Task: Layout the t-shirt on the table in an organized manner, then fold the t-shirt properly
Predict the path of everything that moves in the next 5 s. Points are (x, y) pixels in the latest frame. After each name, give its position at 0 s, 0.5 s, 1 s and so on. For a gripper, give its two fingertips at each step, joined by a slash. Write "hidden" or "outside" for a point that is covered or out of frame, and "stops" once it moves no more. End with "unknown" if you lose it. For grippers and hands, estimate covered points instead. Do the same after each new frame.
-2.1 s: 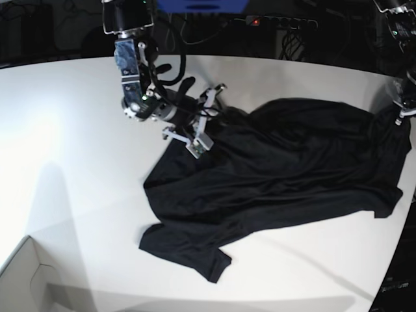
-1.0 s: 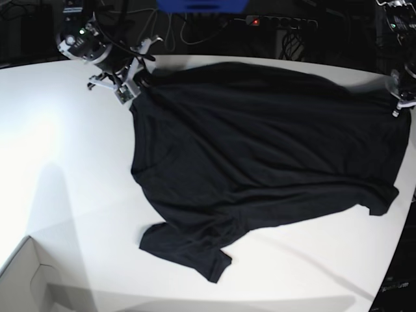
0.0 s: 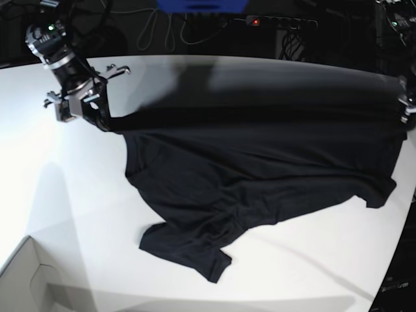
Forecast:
black long-sleeved t-shirt: (250, 169) (245, 174) (237, 178) (233, 181) (240, 195) (249, 208) (247, 216) (250, 223) (250, 228) (229, 250) (210, 268)
robot's left gripper: (411, 126)/(410, 127) (400, 166)/(399, 167) (371, 188)/(371, 189) (381, 194)/(380, 195) (411, 202)/(410, 203) outside outside outside (414, 282)/(413, 283) outside outside
robot's right gripper: (109, 127)/(108, 127) (106, 154)/(105, 154) (106, 155)/(104, 156) (104, 157)/(102, 157) (93, 187)/(91, 187) (89, 206)/(88, 207) (88, 213)/(86, 213) (75, 271)/(74, 271) (109, 299)/(107, 300) outside outside

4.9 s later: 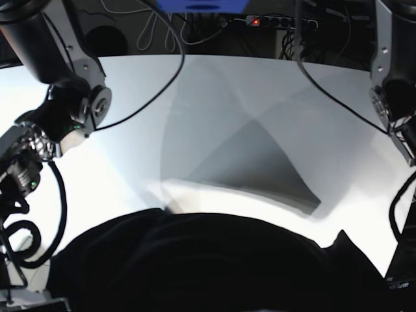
black long-sleeved t-shirt: (211, 268) (205, 268) (210, 250) (209, 234) (213, 229) (211, 221) (213, 216) (213, 217) (213, 217) (217, 214) (225, 209)
robot's left gripper: outside outside outside (369, 305)/(367, 306) (371, 292)/(371, 294) (334, 288)/(332, 290) (361, 264)/(334, 282) (367, 186)/(343, 202) (363, 160)/(339, 175) (373, 142)/(350, 159) (373, 136)/(348, 150)
robot's right gripper: outside outside outside outside outside outside (94, 273)/(72, 275) (114, 159)/(92, 164) (135, 161)/(115, 165) (131, 167)/(116, 170) (156, 161)/(155, 161)

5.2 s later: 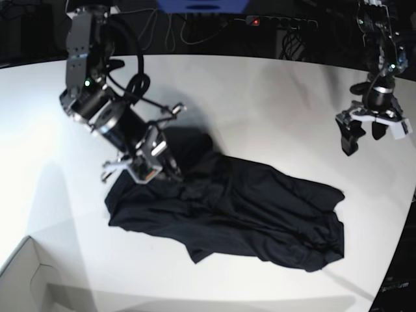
robot's left gripper: (374, 140)/(347, 154) (382, 118)/(355, 131) (382, 126)/(355, 139) (383, 125)/(356, 138) (382, 130)/(355, 143) (383, 134)/(356, 146) (383, 133)/(356, 146) (383, 134)/(356, 147) (265, 153)/(231, 151) (182, 153)/(148, 135) (177, 161)/(149, 143)
robot's right gripper: (179, 173)/(178, 174) (148, 238)/(138, 243) (184, 160)/(164, 170) (193, 160)/(175, 167) (179, 164)/(178, 165) (158, 197)/(156, 198) (103, 239)/(101, 239) (87, 203)/(85, 203) (104, 182)/(102, 182) (95, 180)/(93, 181) (89, 179)/(87, 179)

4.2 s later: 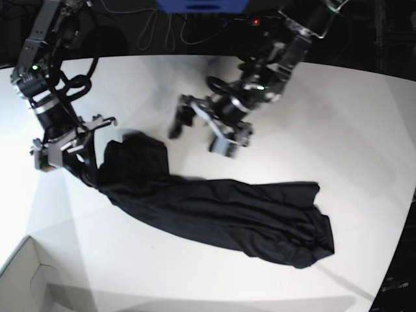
black long-sleeved t-shirt: (224, 209) (224, 207) (225, 205) (225, 203) (229, 197) (234, 192) (236, 189) (237, 189) (236, 187) (233, 182) (203, 163)
robot's left gripper: (212, 150)/(176, 138) (178, 160)/(145, 140) (167, 151)/(163, 149) (235, 136)/(233, 135) (374, 138)/(373, 138) (415, 135)/(414, 135) outside outside outside outside (392, 130)/(391, 130)
robot's right gripper: (98, 181)/(96, 182) (94, 180)/(93, 181) (88, 181)/(87, 182) (89, 178)/(87, 179) (187, 130)/(186, 131) (160, 126)/(148, 131) (166, 131)/(145, 138) (168, 136)/(149, 141) (168, 141)/(149, 146) (125, 141)/(124, 142) (80, 110)/(79, 110)

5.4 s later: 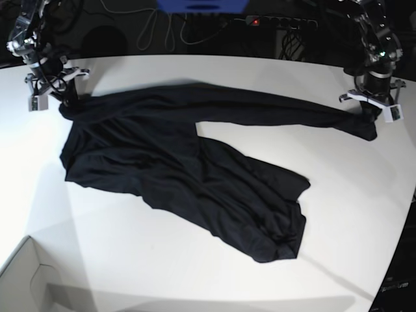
black long-sleeved t-shirt: (192, 157) (192, 157) (192, 157) (196, 157) (227, 151) (242, 147) (243, 146) (243, 146) (238, 147) stops
robot's left gripper: (368, 120)/(367, 121) (386, 143)/(369, 149) (318, 181)/(301, 185) (299, 188)/(297, 189) (380, 156)/(379, 156) (393, 145)/(392, 145) (403, 132)/(390, 141) outside/(408, 165) (350, 200)/(332, 205) (362, 185)/(348, 193) (376, 165)/(362, 172)
robot's right gripper: (75, 103)/(74, 103) (69, 102)/(58, 101) (64, 103)/(53, 102) (63, 104)/(52, 103) (64, 116)/(54, 116) (73, 127)/(62, 127) (105, 146)/(89, 149) (96, 170)/(80, 173) (83, 169)/(80, 170) (72, 177)/(58, 179) (151, 159)/(137, 171)

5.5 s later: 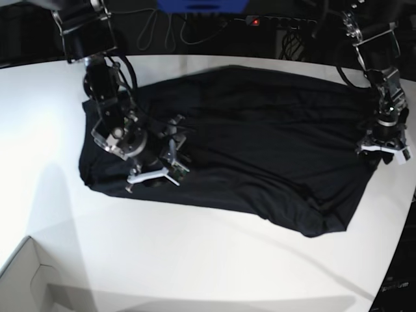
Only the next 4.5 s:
black long-sleeved t-shirt: (239, 144) (239, 144) (239, 144) (237, 161) (237, 174) (238, 170) (234, 166) (229, 162) (220, 155) (214, 151)
robot's left gripper: (382, 159)/(368, 167) (385, 156)/(371, 164) (385, 155)/(371, 163) (385, 150)/(371, 158) (380, 151)/(365, 158) (380, 151)/(365, 158) (379, 151)/(365, 158) (376, 154)/(361, 162) (363, 179)/(345, 184) (302, 206)/(284, 207)
robot's right gripper: (187, 158)/(172, 177) (194, 160)/(181, 177) (190, 184)/(189, 186) (168, 274)/(167, 275) (152, 285)/(150, 286) (158, 270)/(140, 278) (137, 207)/(135, 207) (115, 152)/(114, 152) (98, 130)/(97, 131) (88, 130)/(87, 130)

